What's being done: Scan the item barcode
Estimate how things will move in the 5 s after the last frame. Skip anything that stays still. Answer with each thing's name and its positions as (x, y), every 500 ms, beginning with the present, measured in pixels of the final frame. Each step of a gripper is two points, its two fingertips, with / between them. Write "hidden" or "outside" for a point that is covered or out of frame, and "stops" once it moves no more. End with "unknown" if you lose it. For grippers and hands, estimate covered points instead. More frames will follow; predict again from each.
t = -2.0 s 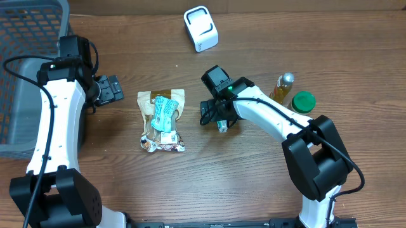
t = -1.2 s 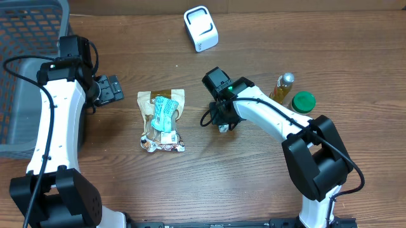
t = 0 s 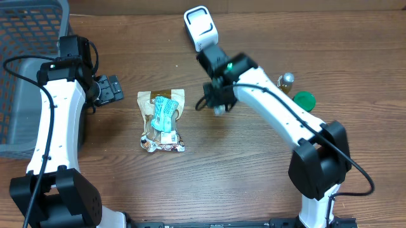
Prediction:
small teal tissue pack: (218, 103) (203, 29) hidden hidden hidden (197, 8) (197, 8) (199, 15) (213, 52) (231, 102) (231, 112)
robot's right gripper: (218, 98)/(220, 97) (207, 39)/(208, 38) (198, 13)/(199, 12) (207, 0)/(208, 0) (208, 3)/(209, 3) (205, 20)/(206, 19) (206, 23)/(207, 23) (207, 27)/(208, 26) (226, 57)/(227, 56) (233, 102)/(235, 102) (229, 107)/(244, 104)

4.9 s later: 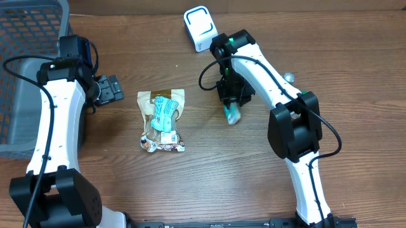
small teal tissue pack: (232, 112) (230, 113) (230, 113) (230, 113) (231, 113) (246, 113) (253, 112) (253, 112) (252, 112) (250, 112) (249, 111)
robot's right gripper: (230, 108)/(241, 105) (222, 95)/(241, 92) (208, 96)/(219, 94) (211, 106)/(214, 105) (222, 108)/(224, 108) (240, 108)/(242, 108) (250, 106)/(252, 106) (249, 106)/(252, 105) (249, 106)/(251, 105) (240, 109)/(243, 109) (239, 111)/(241, 111)

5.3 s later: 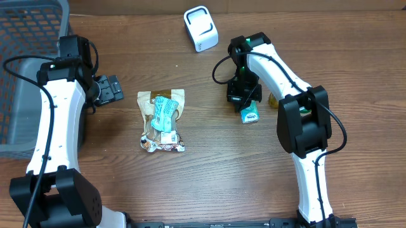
small teal tissue pack: (249, 111) (249, 111) (249, 111) (249, 111) (249, 111) (249, 111) (249, 111) (250, 111) (257, 111) (263, 110) (262, 110)
robot's right gripper: (238, 111)/(238, 111) (234, 110)/(234, 110) (229, 112)/(229, 112) (235, 111)/(235, 111) (238, 110)/(238, 110) (240, 110)/(240, 110) (239, 111)/(239, 111) (237, 110)/(237, 110) (242, 116)/(242, 116) (244, 109)/(244, 109) (189, 100)/(209, 104)

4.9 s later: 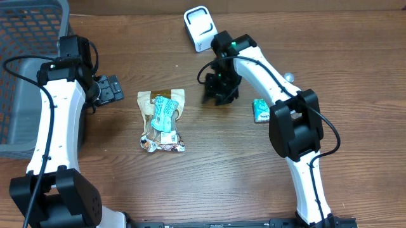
flat teal wipes packet: (164, 114) (164, 114) (164, 114) (169, 113) (183, 111) (197, 109) (202, 111) stops
robot's right gripper: (201, 101)/(214, 104) (174, 111)/(189, 113) (167, 117)/(174, 118) (164, 117)/(172, 118) (173, 117)/(173, 117) (202, 110)/(202, 110) (203, 108)/(218, 108) (206, 107)/(215, 106) (205, 115)/(212, 114) (204, 115)/(210, 114) (198, 122)/(211, 119)

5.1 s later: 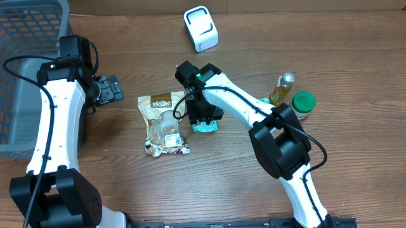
robot's right gripper: (197, 122)/(211, 120) (199, 122)/(213, 119) (205, 123)/(213, 122) (205, 126)/(212, 125) (206, 128)/(212, 128) (208, 131)/(216, 130) (203, 116)/(212, 115) (201, 108)/(210, 107) (200, 112)/(210, 111) (201, 109)/(216, 108) (197, 105)/(212, 103)

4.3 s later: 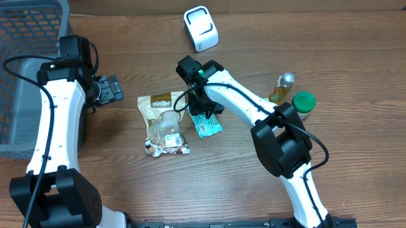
flat teal wipes packet: (204, 120) (204, 120) (204, 120) (204, 120) (204, 120) (204, 120) (203, 120) (201, 120) (202, 116) (203, 111) (204, 110)
robot's right gripper: (200, 113)/(214, 112) (198, 106)/(214, 104) (196, 104)/(211, 103) (194, 103)/(209, 102) (195, 107)/(210, 105) (195, 107)/(210, 105) (197, 107)/(213, 105) (215, 108)/(233, 107) (223, 109)/(242, 109) (207, 95)/(236, 98) (202, 92)/(229, 100)

